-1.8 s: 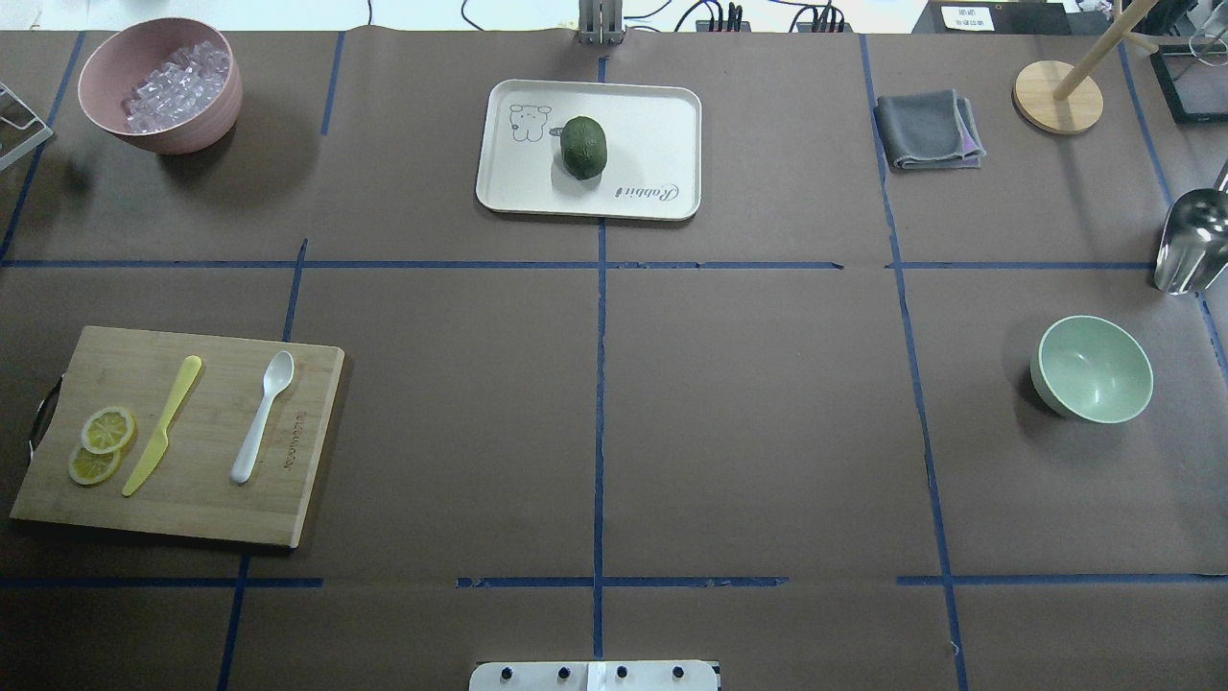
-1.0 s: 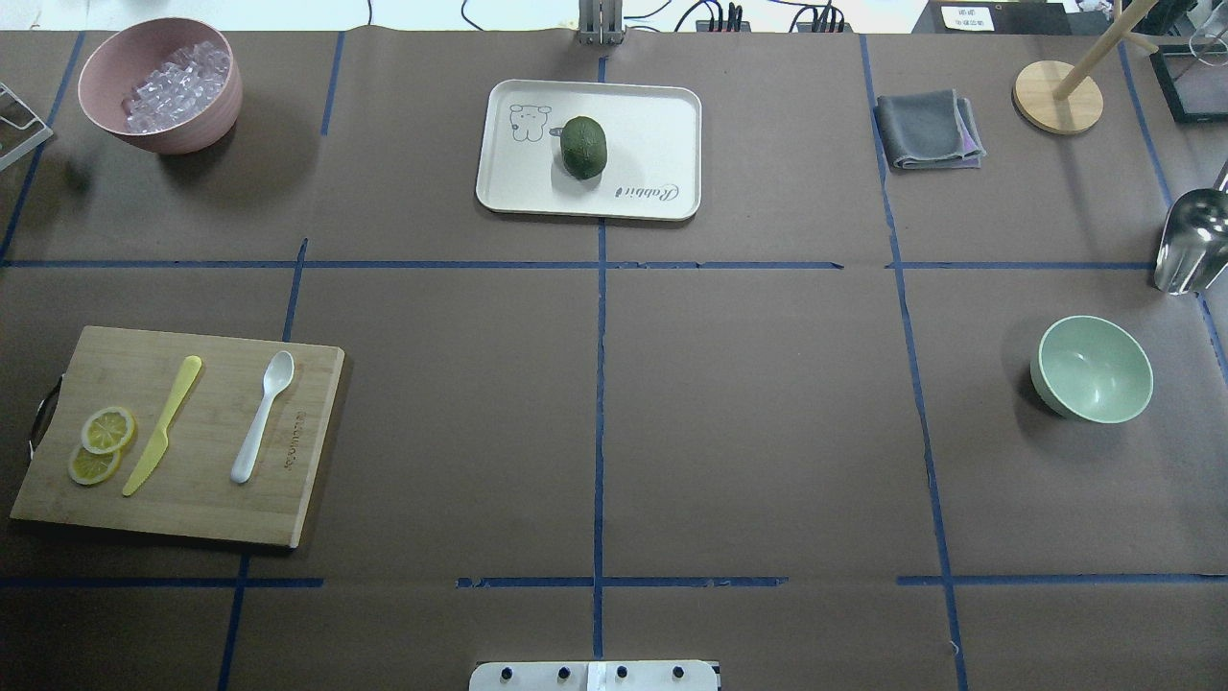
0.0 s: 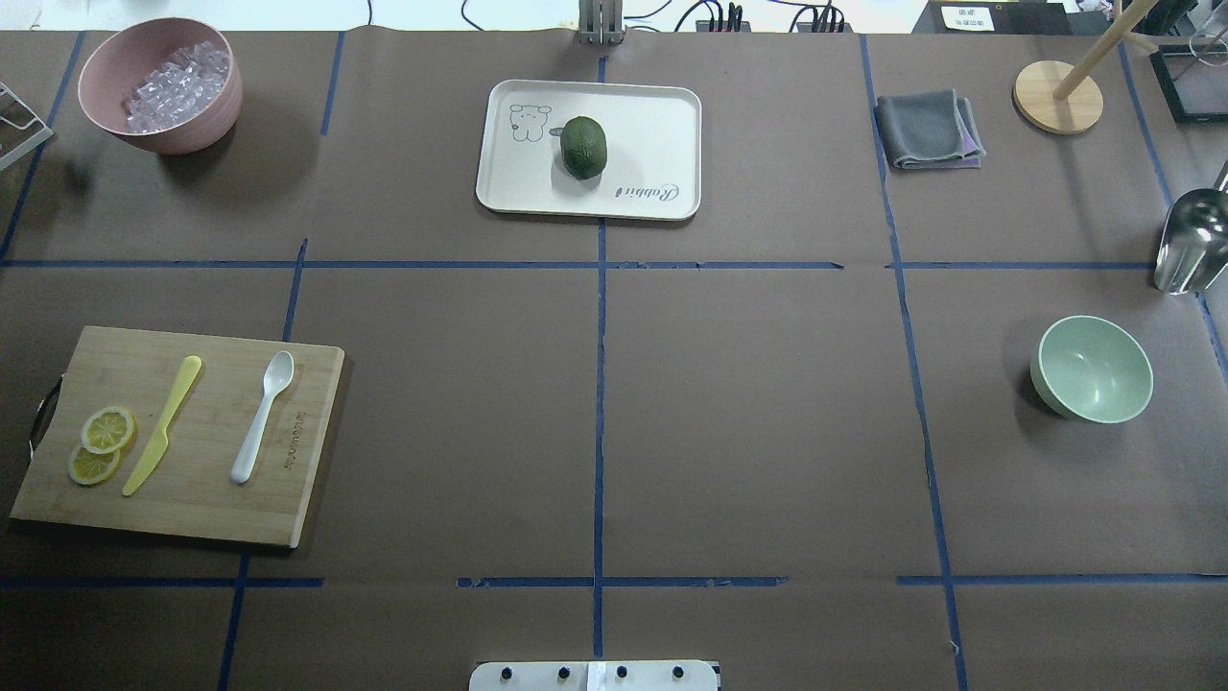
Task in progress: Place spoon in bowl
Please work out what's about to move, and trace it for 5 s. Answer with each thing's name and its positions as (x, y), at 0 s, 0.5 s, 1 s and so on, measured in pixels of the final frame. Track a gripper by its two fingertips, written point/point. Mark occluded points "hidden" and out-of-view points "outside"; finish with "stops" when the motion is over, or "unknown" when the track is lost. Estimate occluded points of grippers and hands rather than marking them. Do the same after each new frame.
green bowl: (1092, 369) (1092, 369) (1092, 369) (1092, 369) (1092, 369) (1089, 369) (1071, 345) (960, 284) (731, 308) (611, 345) (583, 367)
robot's right gripper: outside outside (1140, 284)/(1207, 291) (1101, 345)/(1168, 352) (1108, 368)/(1174, 375) (1123, 378)/(1142, 380) (1118, 356)/(1120, 356) (1025, 284)/(1029, 285) (761, 325)/(764, 326) (656, 368)/(659, 369) (636, 380)/(640, 381)

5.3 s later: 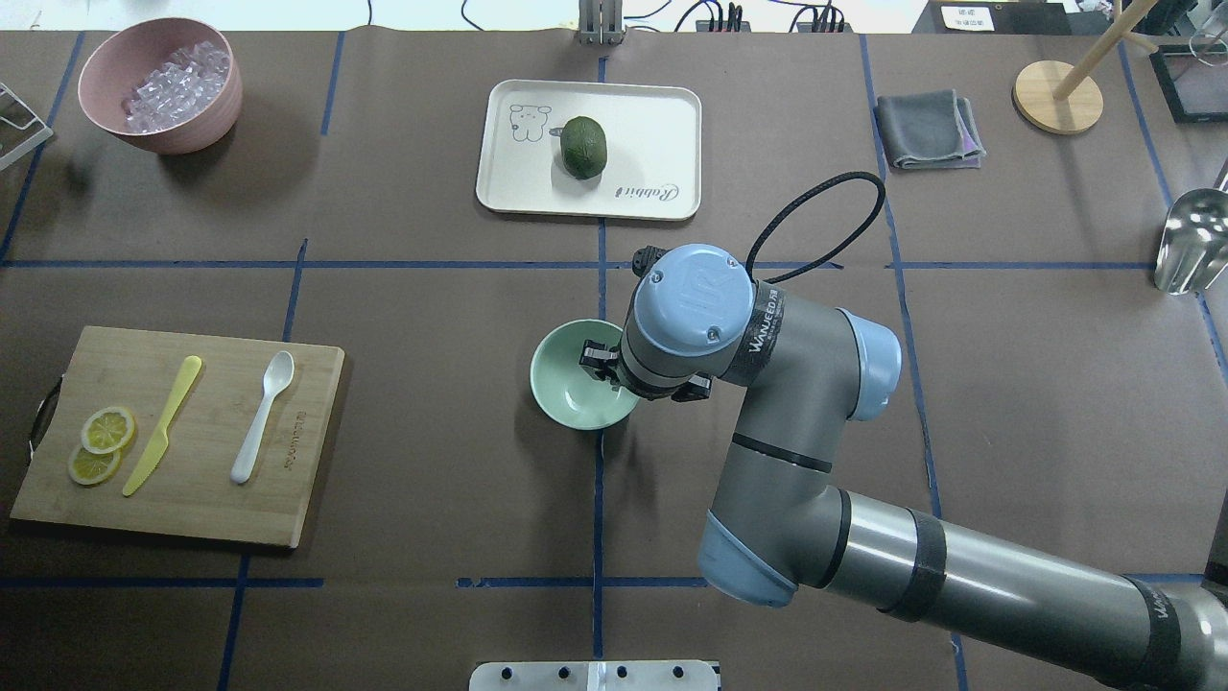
robot's left gripper: outside outside outside (54, 311)/(135, 313) (160, 370)/(238, 373) (212, 393)/(286, 397) (227, 394)/(296, 398) (229, 399)/(293, 403) (232, 399)/(294, 403) (234, 401)/(292, 404) (251, 404)/(281, 405)
robot's right gripper: (621, 382)/(649, 389) (606, 351)/(678, 372) (669, 309)/(742, 329) (765, 278)/(841, 288) (899, 253)/(980, 248) (1022, 244)/(1102, 231) (1034, 244)/(1114, 231) stops

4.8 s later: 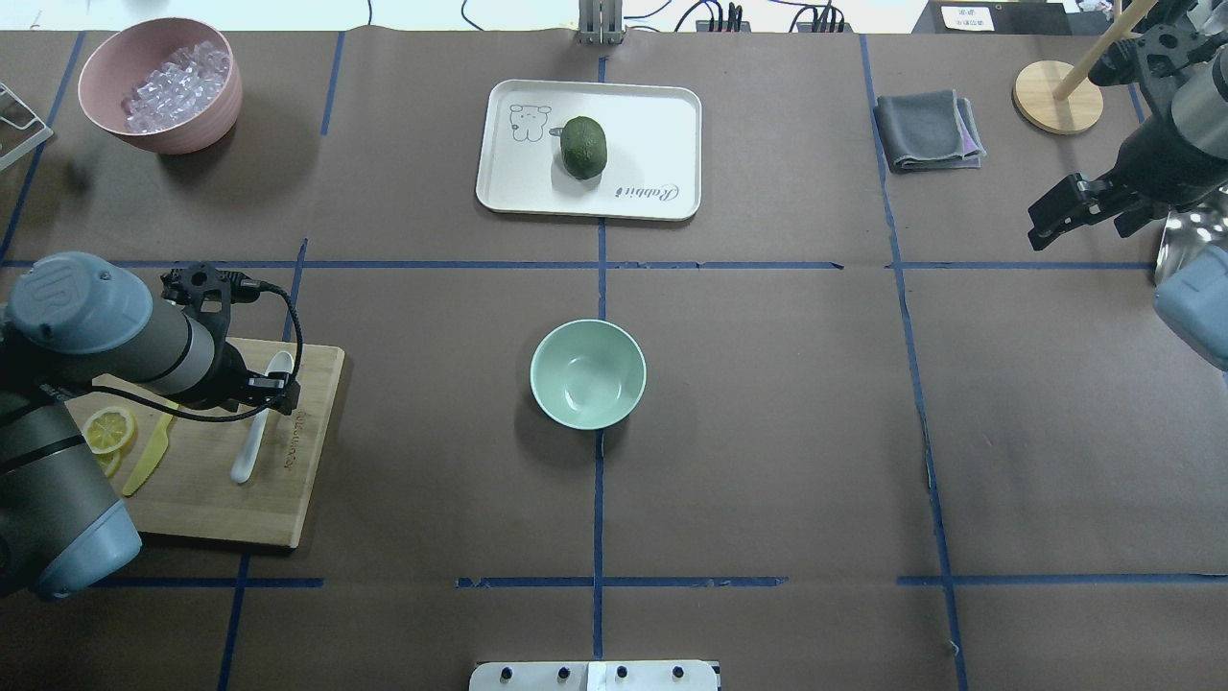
white spoon: (263, 413) (265, 420) (288, 425) (384, 419) (519, 409) (574, 413) (581, 407) (589, 401) stops
robot's left gripper: (237, 401)/(290, 404) (264, 410)/(275, 411) (265, 424)/(277, 424) (374, 400)/(386, 398) (525, 396)/(537, 393) (570, 399)/(582, 397) (580, 399)/(592, 396) (577, 397)/(598, 393) (545, 389)/(622, 373) (431, 354)/(511, 344) (190, 255)/(274, 269)
robot's right gripper: (1035, 243)/(1116, 231) (1038, 241)/(1118, 229) (1040, 240)/(1121, 228) (1046, 235)/(1127, 224) (1047, 236)/(1129, 224) (1047, 235)/(1129, 224) (1046, 234)/(1128, 223) (1045, 232)/(1127, 221) (1044, 231)/(1127, 220) (1061, 225)/(1144, 215) (1138, 214)/(1220, 203)

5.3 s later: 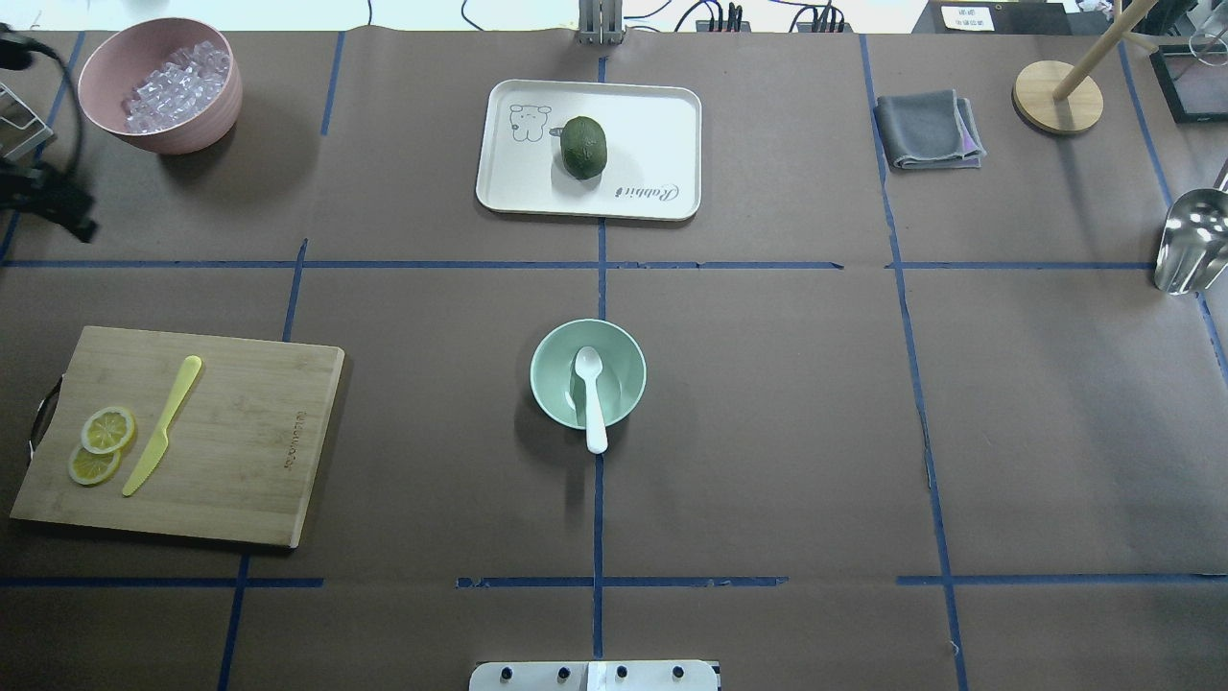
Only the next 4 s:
robot's left gripper: (5, 216)/(90, 233) outside outside outside outside outside stops

